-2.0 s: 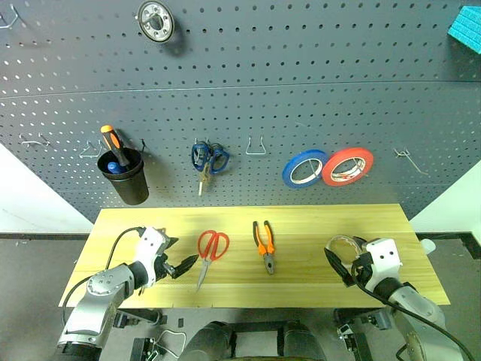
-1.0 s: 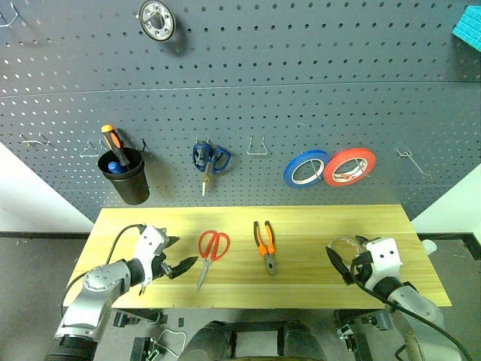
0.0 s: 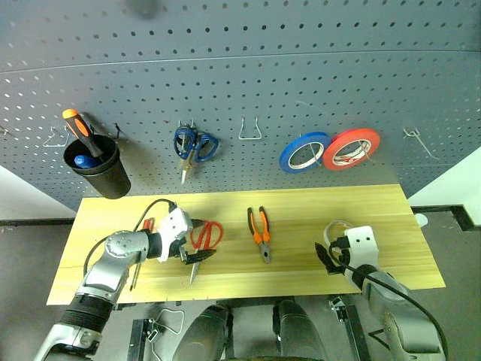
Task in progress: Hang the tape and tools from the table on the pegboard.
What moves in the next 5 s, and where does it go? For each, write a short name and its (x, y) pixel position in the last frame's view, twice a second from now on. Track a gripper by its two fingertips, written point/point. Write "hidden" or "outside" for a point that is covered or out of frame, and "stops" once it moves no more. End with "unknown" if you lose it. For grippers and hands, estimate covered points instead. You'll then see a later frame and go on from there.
white tape roll: (340, 235) (337, 231) (337, 229) (335, 225) (337, 225) (333, 229) (336, 235) (379, 223) (438, 195) (449, 170) (459, 144)
orange and black pliers: (261, 234) (258, 231) (257, 229) (255, 226) stops
red-handled scissors: (203, 247) (201, 243) (199, 242) (196, 239) stops
left gripper: (206, 222)/(216, 250) (230, 226)/(241, 256) (236, 226)/(247, 256) (235, 230)/(247, 260) (234, 235)/(247, 265) (234, 234)/(248, 265) (236, 233)/(249, 264) (234, 231)/(246, 261) stops
right gripper: (315, 242)/(347, 234) (312, 239)/(343, 231) (310, 241)/(342, 232) (311, 241)/(343, 232) (306, 234)/(337, 225) (312, 236)/(328, 229) (320, 236)/(328, 232) (358, 223)/(364, 220) (407, 191)/(415, 190) (419, 168)/(426, 168) (428, 145)/(436, 146)

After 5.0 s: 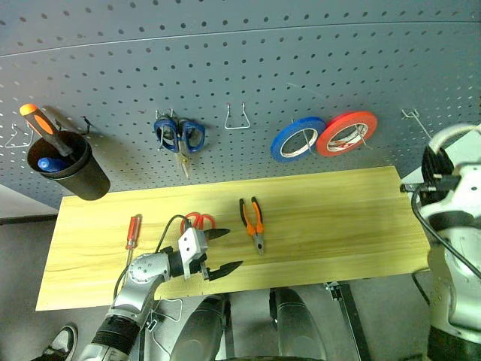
white tape roll: (459, 144) (439, 138) (434, 138) (430, 138) (426, 138) (424, 135) (408, 129) (407, 129) (407, 129) (410, 128) (413, 126)
left gripper: (231, 230)/(243, 261) (229, 232)/(242, 264) (230, 228)/(243, 259) (230, 223)/(244, 255) (232, 217)/(249, 250) (232, 215)/(248, 249) (232, 217)/(248, 250) (228, 224)/(243, 259) (202, 238)/(219, 269) (190, 238)/(210, 267) (186, 235)/(211, 263)
right gripper: (428, 145)/(436, 146) (407, 140)/(416, 141) (404, 139)/(412, 140) (401, 139)/(409, 140) (399, 138)/(407, 139) (397, 136)/(405, 137) (383, 141)/(408, 140) (374, 162)/(410, 158) (342, 203)/(376, 199) (272, 208)/(301, 202) (257, 207)/(286, 200)

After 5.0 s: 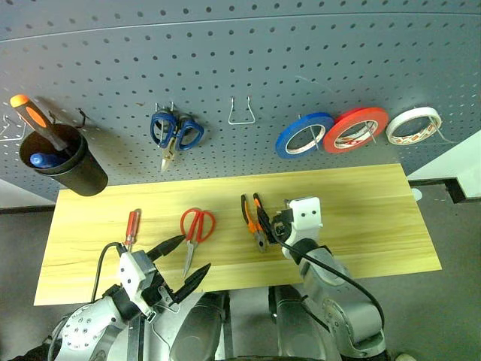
white tape roll: (413, 126) (417, 123) (418, 121) stops
orange and black pliers: (256, 222) (255, 220) (255, 220) (255, 220) (255, 220) (254, 219) (254, 219) (253, 218) (254, 217) (256, 215) (262, 209)
left gripper: (186, 235)/(211, 263) (182, 242)/(207, 267) (168, 247)/(194, 269) (165, 251)/(191, 272) (163, 253)/(189, 275) (164, 253)/(189, 275) (166, 252)/(192, 274) (168, 251)/(194, 274) (169, 250)/(194, 273) (172, 247)/(196, 270) (175, 240)/(199, 265)
right gripper: (257, 207)/(286, 200) (238, 217)/(269, 211) (236, 219)/(267, 212) (237, 223)/(265, 216) (245, 229)/(269, 223) (243, 230)/(268, 225) (243, 230)/(267, 225) (247, 233)/(264, 229) (253, 235)/(263, 232) (256, 233)/(266, 230) (258, 224)/(273, 216)

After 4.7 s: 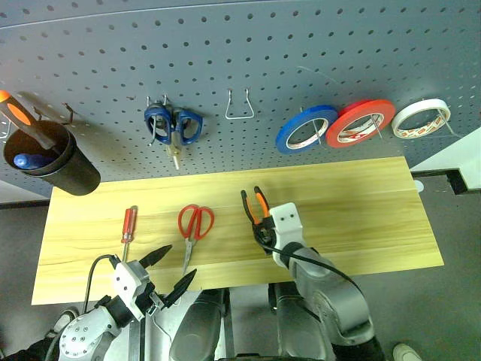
white tape roll: (420, 119) (421, 119) (421, 119) (419, 118) (415, 117) (413, 115) (410, 114) (408, 113) stops
orange and black pliers: (260, 219) (263, 202) (263, 171) (248, 103) (232, 68) (234, 60) (236, 53) (236, 52) (235, 58) (235, 71) (233, 78)
left gripper: (173, 244)/(197, 269) (176, 237)/(200, 263) (179, 231)/(203, 258) (181, 230)/(205, 257) (181, 232)/(206, 259) (181, 227)/(207, 254) (181, 223)/(208, 249) (178, 220)/(206, 246) (171, 219)/(200, 245) (160, 210)/(193, 236) (154, 204)/(189, 229)
right gripper: (258, 234)/(269, 230) (258, 218)/(275, 207) (255, 190)/(278, 173) (235, 130)/(265, 113) (217, 93)/(249, 81) (217, 83)/(249, 73) (217, 73)/(250, 66) (216, 69)/(250, 63) (216, 75)/(249, 69) (218, 87)/(248, 81) (217, 94)/(247, 86)

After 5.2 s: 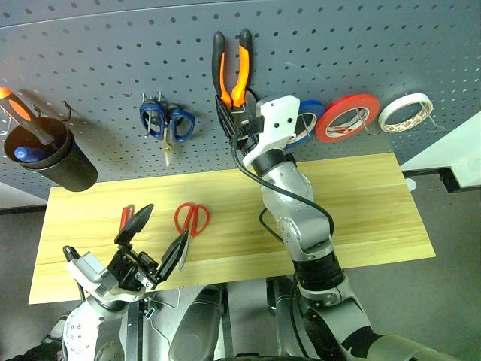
white tape roll: (405, 113) (405, 113) (406, 113) (407, 114) (408, 114) (417, 119) stops
orange and black pliers: (232, 80) (232, 93) (233, 93) (233, 93) (235, 93) (245, 94) stops
left gripper: (154, 203)/(189, 228) (156, 209)/(189, 234) (156, 211)/(189, 236) (156, 212)/(190, 238) (158, 222)/(189, 243) (163, 219)/(195, 231) (171, 227)/(208, 234) (171, 232)/(210, 238) (171, 236)/(209, 240) stops
right gripper: (216, 96)/(246, 88) (206, 103)/(252, 92) (214, 122)/(254, 108) (225, 139)/(262, 125) (233, 214)/(262, 193) (248, 237)/(273, 211) (252, 226)/(278, 200) (255, 224)/(282, 197) (259, 224)/(286, 198) (263, 225)/(290, 199) (265, 226)/(293, 199)

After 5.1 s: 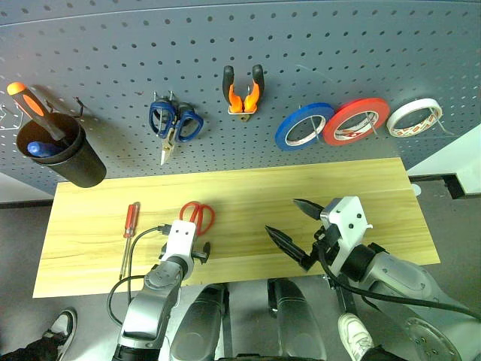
white tape roll: (415, 118) (415, 118) (415, 118) (416, 119) (416, 119) (416, 118) (416, 118) (415, 118) (413, 120) (419, 124) (428, 129)
orange and black pliers: (243, 94) (243, 94) (244, 94) (245, 94) (245, 94) (244, 94) (244, 94) (245, 94) (246, 96) (253, 96) (263, 96)
red-handled scissors: (194, 229) (193, 229) (193, 230) (192, 227) (205, 217) (217, 207) (221, 192) (207, 161) (181, 137) (157, 140) (162, 145)
left gripper: (170, 239)/(209, 241) (174, 242)/(201, 244) (178, 246)/(193, 247) (182, 245)/(187, 247) (193, 232)/(198, 235) (203, 219)/(209, 222) (206, 203)/(212, 206) (193, 176)/(201, 179) (169, 155)/(179, 159) (149, 162)/(158, 163) (153, 165)/(162, 167)
right gripper: (265, 226)/(293, 199) (266, 226)/(294, 199) (267, 226)/(295, 199) (269, 225)/(297, 199) (278, 223)/(304, 193) (286, 221)/(311, 187) (297, 220)/(319, 182) (318, 208)/(342, 168) (328, 206)/(352, 166) (328, 200)/(349, 162) (326, 199)/(347, 161)

